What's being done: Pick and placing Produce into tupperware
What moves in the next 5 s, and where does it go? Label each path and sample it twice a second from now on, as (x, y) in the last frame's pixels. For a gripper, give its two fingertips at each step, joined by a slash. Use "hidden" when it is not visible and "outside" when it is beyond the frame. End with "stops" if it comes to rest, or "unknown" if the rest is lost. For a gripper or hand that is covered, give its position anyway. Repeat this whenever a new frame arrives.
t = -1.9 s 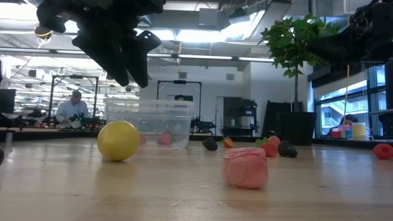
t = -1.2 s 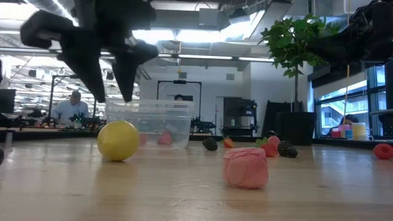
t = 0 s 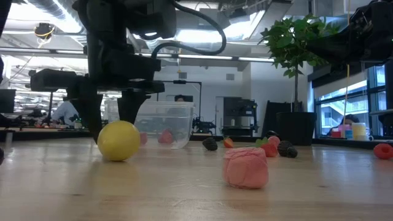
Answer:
robot's left gripper: (126, 139)/(101, 144) (130, 137)/(106, 143) (131, 138)/(108, 144) (130, 139)/(106, 144) (124, 148)/(98, 154) (126, 149)/(100, 156) (122, 151)/(101, 156) (118, 152)/(104, 155) (124, 136)/(110, 139) (146, 90)/(138, 93) (154, 94)/(151, 97)

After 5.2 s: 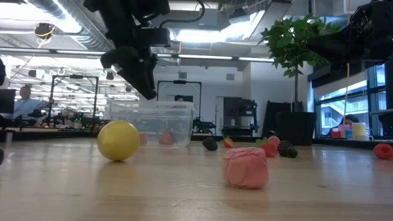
small dark berry: (152, 95) (150, 103) (149, 109) (149, 109) (149, 109) (149, 109) (149, 109) (149, 109) (146, 138) stops
robot's left gripper: (154, 97)/(150, 99) (152, 106)/(149, 108) (150, 112)/(148, 114) (150, 112)/(148, 114) (150, 112)/(148, 114) (150, 112)/(148, 114) (150, 112)/(148, 114) (150, 112)/(148, 113) (150, 111)/(148, 114) (151, 109)/(146, 112) (154, 73)/(145, 71)

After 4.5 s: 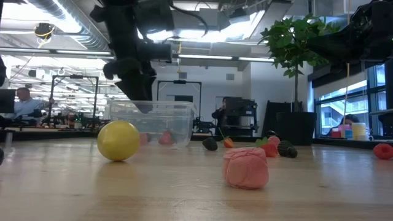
robot's left gripper: (151, 109)/(146, 112) (154, 73)/(145, 71) (139, 42)/(121, 26) (96, 21)/outside (54, 78)/outside (24, 152)/outside (31, 154)/outside (18, 171)/outside (15, 172)/outside outside (42, 139)/(11, 143)

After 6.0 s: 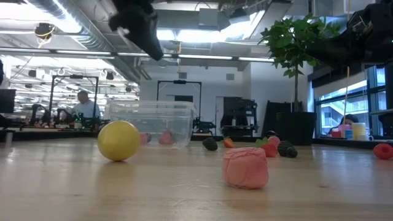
dark purple grape: hidden hidden hidden hidden hidden (145, 128) (148, 136) (147, 138) stops
robot's left gripper: (161, 58)/(159, 60) (161, 88)/(159, 90) (150, 112)/(147, 113) (147, 118)/(144, 120) (148, 118)/(145, 120) (148, 118)/(145, 120) (148, 118)/(144, 121) (154, 108)/(149, 110) (131, 87)/(123, 88) (107, 38)/(96, 28) (80, 28)/(62, 12)

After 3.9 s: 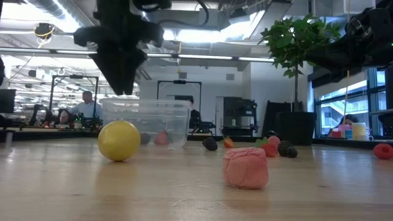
robot's left gripper: (129, 94)/(121, 95) (114, 47)/(105, 40) (82, 28)/(65, 13) (86, 42)/(61, 26) (132, 61)/(101, 52) (149, 86)/(98, 94) (151, 103)/(98, 115) (149, 118)/(92, 133) (147, 133)/(90, 149) (151, 136)/(95, 151) (148, 148)/(89, 163)

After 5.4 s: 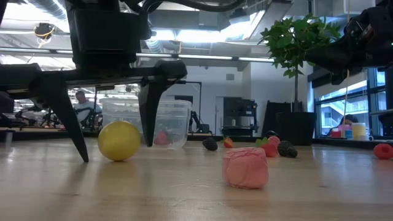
yellow lemon: (119, 141) (119, 141) (113, 141) (131, 114) (149, 86) (155, 83) (153, 89) (145, 97) (138, 107) (133, 117) (128, 127)
dark purple grape: (144, 139) (144, 139) (144, 139) (144, 139) (144, 139) (144, 139) (144, 139) (144, 139) (146, 139) (151, 139) (156, 139)
robot's left gripper: (147, 149)/(89, 164) (146, 150)/(89, 165) (138, 153)/(99, 163) (142, 149)/(106, 159) (160, 98)/(145, 104) (162, 87)/(162, 89) (157, 93)/(159, 95) (142, 107)/(146, 110) (139, 115)/(143, 119) stops

